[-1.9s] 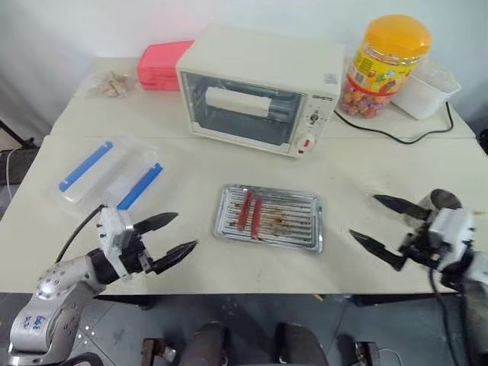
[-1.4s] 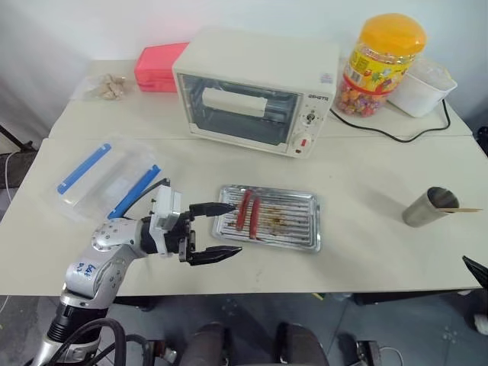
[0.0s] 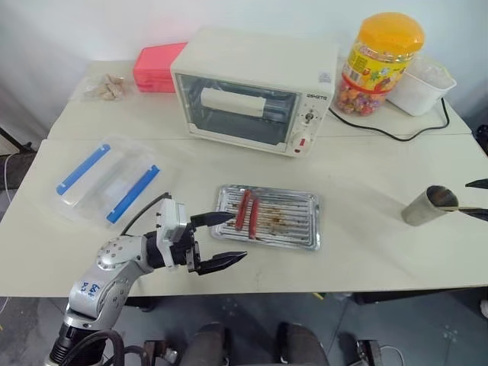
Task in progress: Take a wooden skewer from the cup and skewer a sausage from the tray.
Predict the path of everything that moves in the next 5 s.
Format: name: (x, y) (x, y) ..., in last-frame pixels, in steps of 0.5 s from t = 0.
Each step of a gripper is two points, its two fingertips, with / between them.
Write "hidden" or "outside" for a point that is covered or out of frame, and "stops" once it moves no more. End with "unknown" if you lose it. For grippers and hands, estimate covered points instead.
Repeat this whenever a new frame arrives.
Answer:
wooden skewer: (448, 209) (447, 209) (445, 204) (446, 196) (443, 198) (439, 201) (439, 201) (440, 201) (439, 200) (436, 197) (433, 194)
metal cup: (430, 207) (429, 206) (425, 204) (420, 200) (420, 199) (420, 199) (420, 199) (420, 199) (418, 198) (414, 196) (410, 194)
wooden skewer: (448, 210) (447, 210) (443, 206) (439, 201) (439, 201) (439, 201) (439, 201) (439, 201) (437, 200) (433, 197) (429, 195)
right gripper: (465, 185)/(458, 210) (458, 196)/(445, 209) (452, 200)/(441, 204) (458, 192)/(457, 196) (456, 193)/(455, 197) (445, 189)/(444, 204) (441, 192)/(433, 204) (448, 194)/(442, 198) (451, 194)/(451, 205) (449, 192)/(449, 200) (448, 190)/(448, 194)

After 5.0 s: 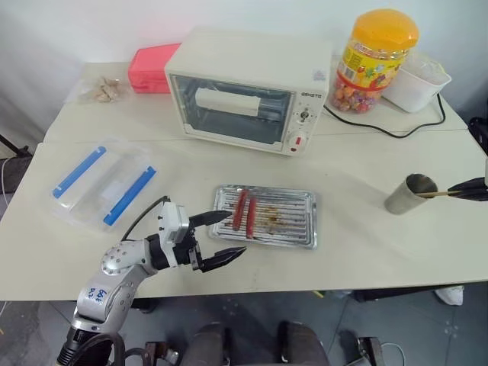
wooden skewer: (433, 194) (443, 185) (393, 192) (328, 201) (264, 210) (250, 217) (249, 221) (249, 222) (188, 213) (161, 212) (162, 215)
left gripper: (233, 213)/(247, 248) (233, 213)/(248, 248) (230, 210)/(242, 245) (226, 206)/(235, 241) (226, 202)/(232, 236) (240, 203)/(244, 237) (246, 213)/(247, 228) (248, 217)/(248, 222) (195, 206)/(196, 210) (167, 206)/(169, 209) (168, 208)/(170, 212)
right gripper: (448, 190)/(448, 194) (455, 182)/(455, 187) (409, 188)/(408, 194) (349, 196)/(348, 203) (292, 204)/(293, 211) (279, 210)/(280, 217) (277, 213)/(278, 221) (277, 213)/(279, 223) (334, 216)/(331, 246) (307, 190)/(298, 224) (267, 194)/(256, 217)

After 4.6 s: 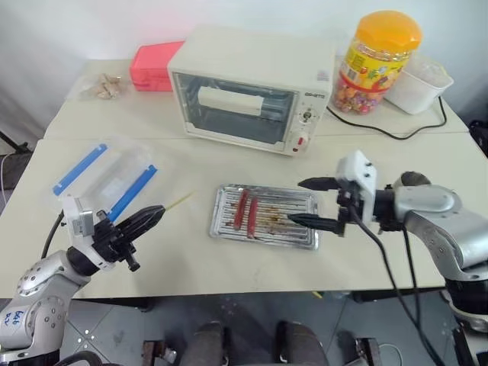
wooden skewer: (159, 213) (162, 215) (172, 217) (174, 218) (177, 220) (195, 229) (213, 237) (224, 242) stops
red sausage: (252, 218) (251, 219) (244, 220) (249, 220) (261, 220) (270, 225) (280, 231) (284, 234) (287, 235) (290, 236) (292, 236)
metal cup: (405, 191) (404, 191) (398, 188) (396, 187) (396, 187) stops
wooden skewer: hidden (420, 193) (413, 189) (411, 188) (411, 188) (413, 189) stops
left gripper: (164, 207)/(165, 210) (169, 208)/(171, 212) (174, 213)/(175, 217) (175, 215)/(177, 218) (179, 217)/(181, 220) (198, 225)/(199, 229) (217, 233)/(218, 238) (229, 238)/(229, 243) stops
right gripper: (297, 184)/(287, 217) (259, 196)/(249, 217) (250, 198)/(241, 220) (248, 204)/(240, 223) (258, 211)/(255, 221) (267, 218)/(265, 228) (276, 225)/(276, 235) (280, 229)/(282, 239) (283, 230)/(285, 240) (286, 231)/(287, 241) (287, 231)/(289, 241)

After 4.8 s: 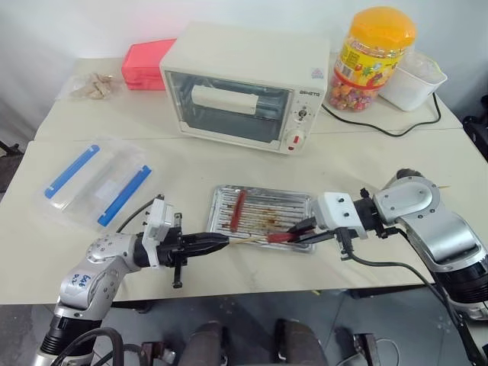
wooden skewer: (225, 242) (225, 242) (224, 242) (226, 242) (231, 241) (237, 240) (244, 239) (235, 233) (133, 198) (119, 201) (105, 203)
red sausage: (291, 236) (292, 235) (293, 234) (291, 235) (285, 237) (280, 238) (282, 237) (273, 230) (169, 176) (147, 177) (126, 177)
left gripper: (230, 238)/(230, 242) (229, 238)/(229, 242) (228, 237)/(228, 242) (230, 237)/(230, 242) (235, 237)/(235, 242) (240, 237)/(240, 241) (247, 235)/(247, 240) (237, 230)/(237, 235) (134, 196)/(136, 200) (101, 185)/(114, 190) (67, 174)/(91, 180)
right gripper: (287, 232)/(288, 242) (288, 231)/(289, 241) (289, 230)/(290, 240) (287, 230)/(288, 240) (281, 232)/(282, 242) (276, 233)/(278, 244) (275, 232)/(278, 245) (275, 227)/(282, 257) (304, 192)/(303, 240) (302, 193)/(298, 242) (300, 193)/(293, 244)

